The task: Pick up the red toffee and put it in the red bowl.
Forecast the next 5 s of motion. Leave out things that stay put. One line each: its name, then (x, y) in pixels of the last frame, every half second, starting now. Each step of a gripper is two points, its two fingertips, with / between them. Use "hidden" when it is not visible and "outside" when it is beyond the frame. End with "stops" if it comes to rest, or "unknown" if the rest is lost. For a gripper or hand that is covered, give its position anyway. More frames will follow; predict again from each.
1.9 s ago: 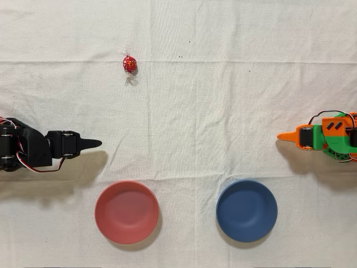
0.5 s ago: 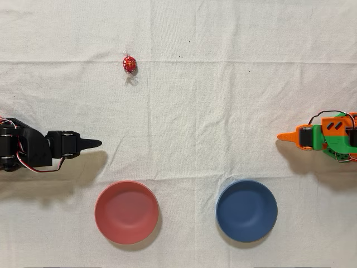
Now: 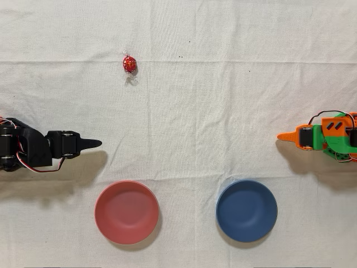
gripper: (100, 143)/(100, 143) (100, 143)/(100, 143) (100, 143)/(100, 143) (93, 144)/(93, 144) (95, 141)/(95, 141) (107, 115)/(107, 115) (105, 88)/(105, 88) (107, 80)/(107, 80) (114, 71)/(114, 71) (118, 68)/(119, 67) (121, 66)/(133, 55)

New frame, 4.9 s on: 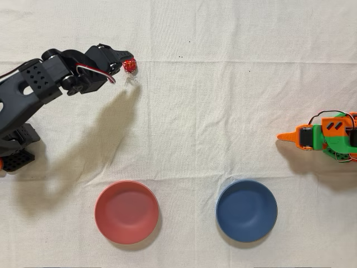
red wrapped toffee: (130, 64) (130, 64) (130, 64) (130, 64) (130, 64) (130, 64) (129, 64) (129, 64) (126, 64) (121, 65) (121, 64)
gripper: (121, 66)/(132, 57) (121, 61)/(135, 48) (123, 61)/(137, 47) (124, 63)/(137, 50) (125, 63)/(138, 50) (130, 68)/(143, 55) (130, 71)/(143, 58) (127, 72)/(140, 59) (125, 71)/(134, 62) (125, 70)/(128, 66) (123, 71)/(133, 61)

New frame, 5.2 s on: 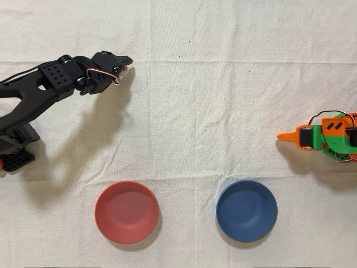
red wrapped toffee: (121, 64) (120, 64) (119, 63) (119, 63) (120, 63) (121, 63) (119, 66) (121, 82) (130, 112) (139, 143) (141, 179)
gripper: (121, 71)/(132, 60) (118, 69)/(129, 58) (113, 64)/(123, 52) (114, 62)/(124, 49) (116, 60)/(126, 48) (120, 64)/(129, 53) (118, 66)/(125, 58) (119, 78)/(126, 70) (131, 105)/(139, 99) (139, 142)/(148, 137) (140, 183)/(149, 180)

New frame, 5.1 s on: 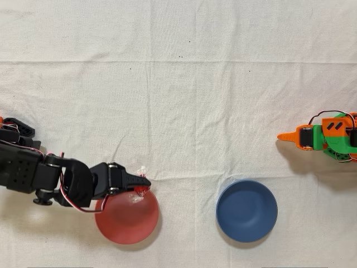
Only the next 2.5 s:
red wrapped toffee: (141, 186) (136, 211) (131, 229) (119, 205) stops
gripper: (140, 187)/(149, 185) (136, 214)/(145, 214) (131, 232)/(140, 233) (131, 235)/(153, 239) (131, 230)/(143, 232) (131, 173)/(131, 173)

